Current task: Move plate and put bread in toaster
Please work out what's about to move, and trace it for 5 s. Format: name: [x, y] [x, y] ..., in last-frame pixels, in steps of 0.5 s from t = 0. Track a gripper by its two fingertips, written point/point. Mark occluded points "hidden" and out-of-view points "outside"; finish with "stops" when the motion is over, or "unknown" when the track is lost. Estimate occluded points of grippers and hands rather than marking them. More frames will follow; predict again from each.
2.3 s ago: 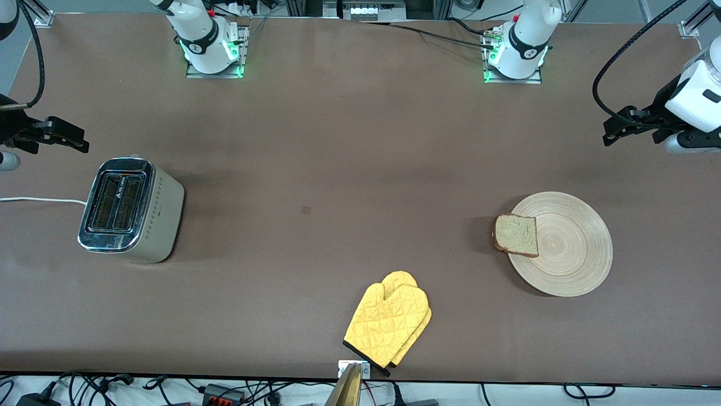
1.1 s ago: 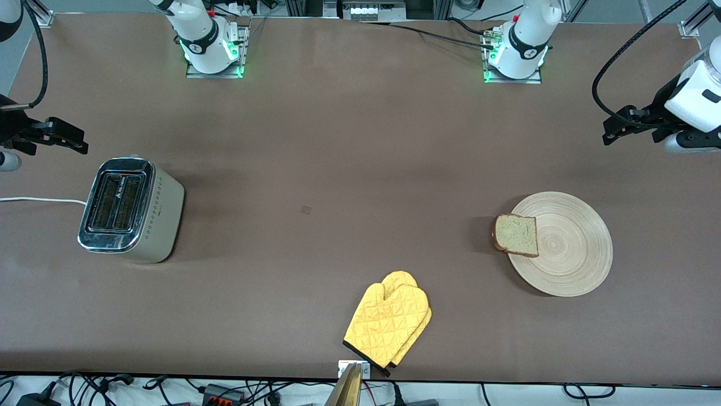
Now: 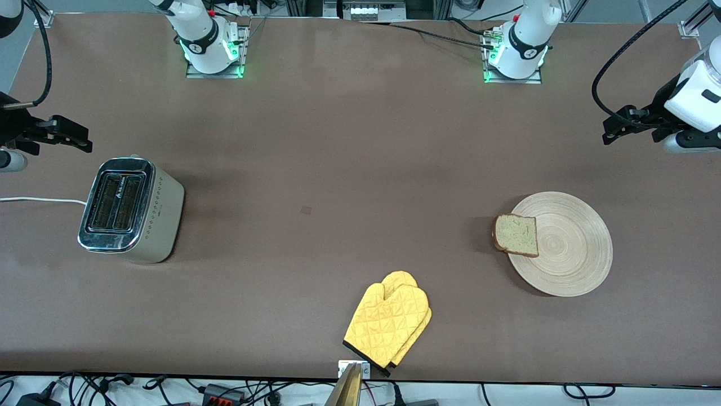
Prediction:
robot's left gripper: [606, 140]/[652, 138] [606, 140]/[652, 138] [606, 140]/[652, 138] [607, 140]/[652, 138] [607, 140]/[652, 138] [607, 140]/[652, 138] [607, 140]/[652, 138] [603, 136]/[648, 134] [619, 150]/[660, 149] [643, 188]/[660, 192] [627, 216]/[632, 221]

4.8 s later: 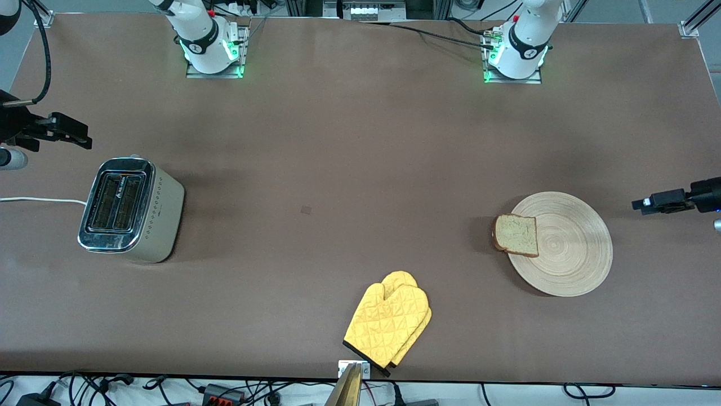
round wooden plate: [560, 244] [560, 244] [555, 242] [551, 241] [529, 240] [462, 238] [399, 233] [352, 214] [335, 206] stops
slice of bread: [516, 235] [516, 235] [511, 233] [506, 232] [484, 231] [416, 229] [354, 224] [308, 208] [292, 199] stops
robot's left gripper: [633, 206]/[641, 212] [611, 228]/[612, 232] [589, 237]/[589, 239] [586, 239]/[586, 239] [563, 238]/[563, 238] [506, 239]/[506, 239] [426, 227]/[427, 227] [381, 207]/[383, 207] [361, 196]/[362, 197] [367, 207]/[375, 212] [402, 221]/[411, 234]
robot's right gripper: [40, 147]/[88, 145] [45, 147]/[92, 144] [49, 149]/[95, 147] [68, 149]/[112, 146] [82, 149]/[124, 145] [95, 154]/[134, 150] [117, 152]/[152, 147] [154, 176]/[183, 171] [185, 201]/[212, 199] [211, 194]/[238, 193] [230, 189]/[254, 191]

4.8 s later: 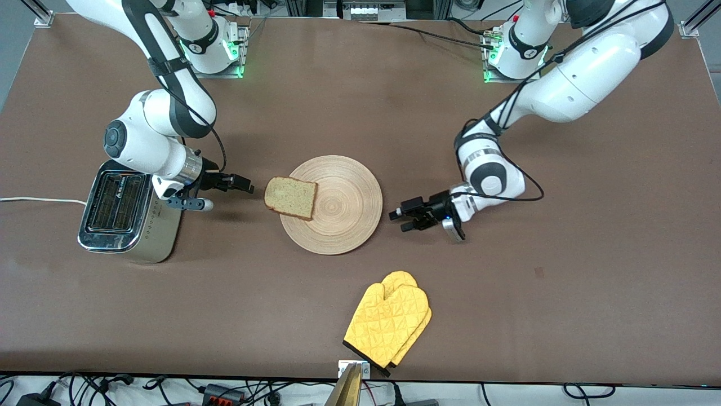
slice of bread: [291, 197] [291, 197] [291, 197] [291, 197] [291, 197] [293, 197] [275, 192] [214, 179] [148, 174] [94, 175] [97, 196]
robot's left gripper: [389, 217]/[400, 228] [431, 225]/[437, 241] [494, 217]/[497, 233] [533, 199]/[546, 213] [541, 195]/[573, 203] [583, 191]/[626, 198] [622, 180]/[669, 183] [622, 162]/[669, 164] [623, 155]/[670, 157] [616, 154]/[662, 157] [616, 154]/[662, 157]
robot's right gripper: [226, 189]/[250, 190] [242, 189]/[265, 192] [252, 188]/[274, 193] [263, 189]/[281, 194] [268, 191]/[280, 195] [273, 195]/[278, 196] [268, 190]/[271, 191] [190, 172]/[193, 172] [121, 164]/[126, 164] [71, 172]/[76, 172] [74, 198]/[79, 197]

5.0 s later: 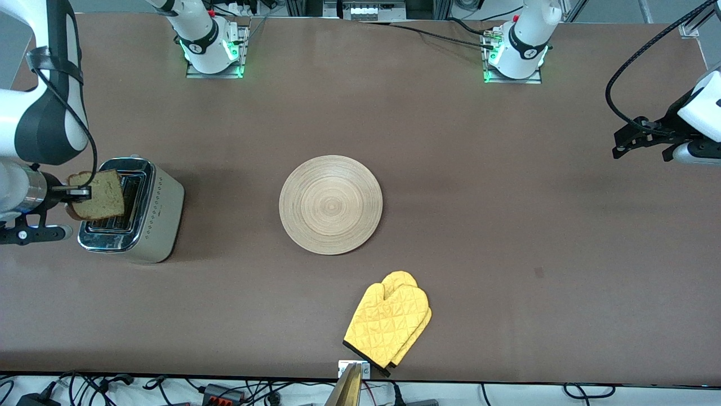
slice of bread: [96, 195] [111, 209] [116, 210] [117, 210] [118, 209] [118, 208] [123, 206] stops
robot's right gripper: [73, 196]/[78, 196] [94, 211]/[99, 212] [102, 215]/[107, 215] [110, 219]/[114, 219] [106, 211]/[111, 211] [105, 208]/[110, 208] [94, 199]/[126, 201] [84, 178]/[126, 180] [94, 177]/[135, 177] [107, 181]/[149, 178] [107, 184]/[148, 182]

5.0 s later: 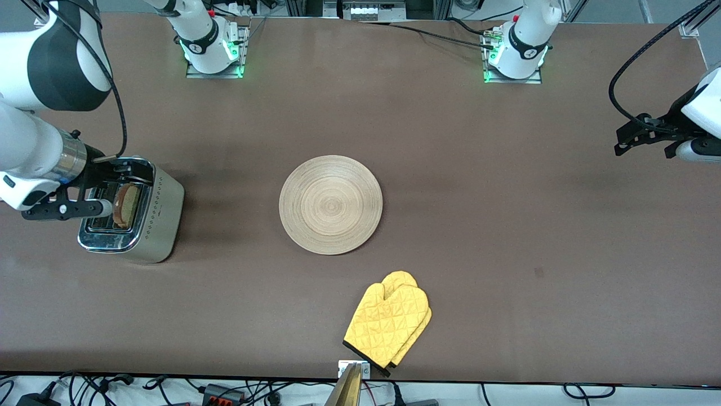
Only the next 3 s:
robot's right gripper: [106, 184]/[148, 181] [75, 176]/[115, 170] [62, 170]/[105, 168] [62, 162]/[105, 162] [58, 163]/[102, 163] [47, 154]/[91, 155] [38, 150]/[84, 151]

